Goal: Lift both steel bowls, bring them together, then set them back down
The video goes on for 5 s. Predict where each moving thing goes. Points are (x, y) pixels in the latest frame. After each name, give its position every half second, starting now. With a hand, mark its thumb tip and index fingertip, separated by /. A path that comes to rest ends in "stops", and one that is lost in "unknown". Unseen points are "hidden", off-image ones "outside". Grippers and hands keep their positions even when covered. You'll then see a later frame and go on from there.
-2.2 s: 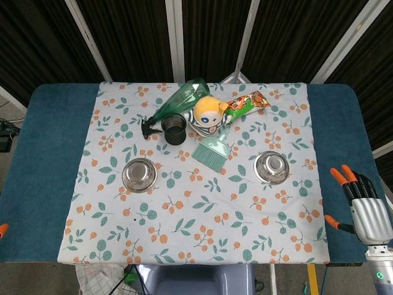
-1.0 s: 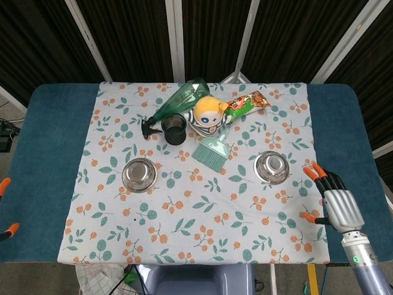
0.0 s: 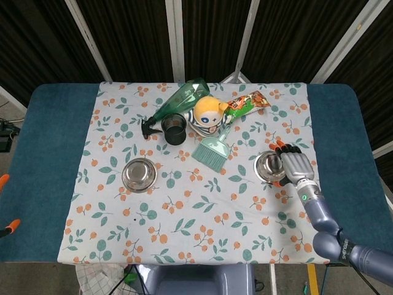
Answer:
steel bowl: (271, 168) (271, 168) (270, 169) (268, 170) (269, 168) (284, 163) (299, 160) (307, 158) (313, 157) stops
left robot hand: (19, 220)/(8, 175) (21, 220)/(10, 176) (21, 219)/(9, 174) (22, 217)/(10, 173) (27, 212)/(17, 170) (64, 197)/(64, 156) (110, 187)/(116, 148) (135, 190)/(141, 153) (142, 193)/(149, 158) stops
right robot hand: (273, 183)/(270, 145) (273, 185)/(270, 149) (269, 185)/(266, 151) (266, 184)/(264, 151) (268, 183)/(266, 150) (281, 180)/(279, 144) (296, 177)/(295, 140) (303, 174)/(304, 137) (308, 174)/(309, 136) stops

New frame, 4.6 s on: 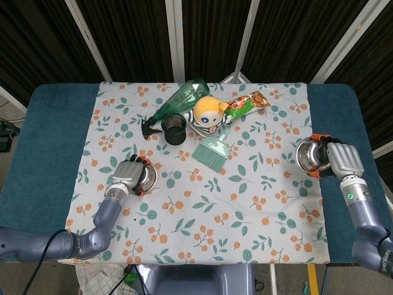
steel bowl: (140, 176) (141, 176) (144, 167) (152, 160) (154, 153) (157, 148) (170, 149) (176, 153) (178, 156) stops
steel bowl: (315, 157) (315, 156) (312, 155) (297, 150) (271, 147) (244, 146) (220, 149) (204, 152) (197, 160) stops
left robot hand: (142, 194)/(149, 161) (144, 193)/(149, 160) (149, 185)/(151, 151) (157, 173)/(155, 141) (157, 165)/(157, 133) (159, 161)/(162, 128) (172, 163)/(173, 128) (179, 168)/(181, 132) (182, 170)/(184, 134) stops
right robot hand: (309, 173)/(312, 136) (309, 173)/(312, 135) (307, 173)/(309, 135) (292, 168)/(294, 129) (267, 166)/(268, 125) (241, 167)/(239, 123) (219, 170)/(215, 126) (204, 172)/(201, 129) (194, 181)/(191, 138) stops

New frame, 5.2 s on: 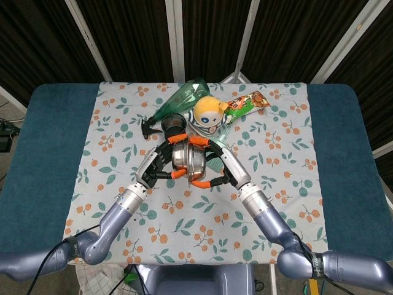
steel bowl: (181, 157) (180, 158) (181, 159) (163, 154) (127, 157) (122, 167) (141, 172) (149, 175) stops
steel bowl: (196, 162) (198, 161) (201, 160) (232, 144) (258, 160) (260, 163) (257, 169) stops
left robot hand: (185, 171)/(187, 136) (183, 173)/(185, 136) (185, 173)/(187, 137) (167, 171)/(168, 132) (133, 174)/(130, 137) (129, 182)/(125, 149) (147, 185)/(144, 151) (143, 180)/(142, 141) (94, 187)/(89, 142) (48, 221)/(40, 175) (42, 240)/(31, 193)
right robot hand: (192, 183)/(190, 140) (194, 181)/(192, 139) (198, 181)/(195, 138) (228, 164)/(227, 122) (262, 178)/(249, 141) (264, 179)/(249, 147) (263, 185)/(247, 151) (268, 176)/(258, 135) (300, 167)/(305, 119) (327, 197)/(335, 146) (328, 227)/(330, 175)

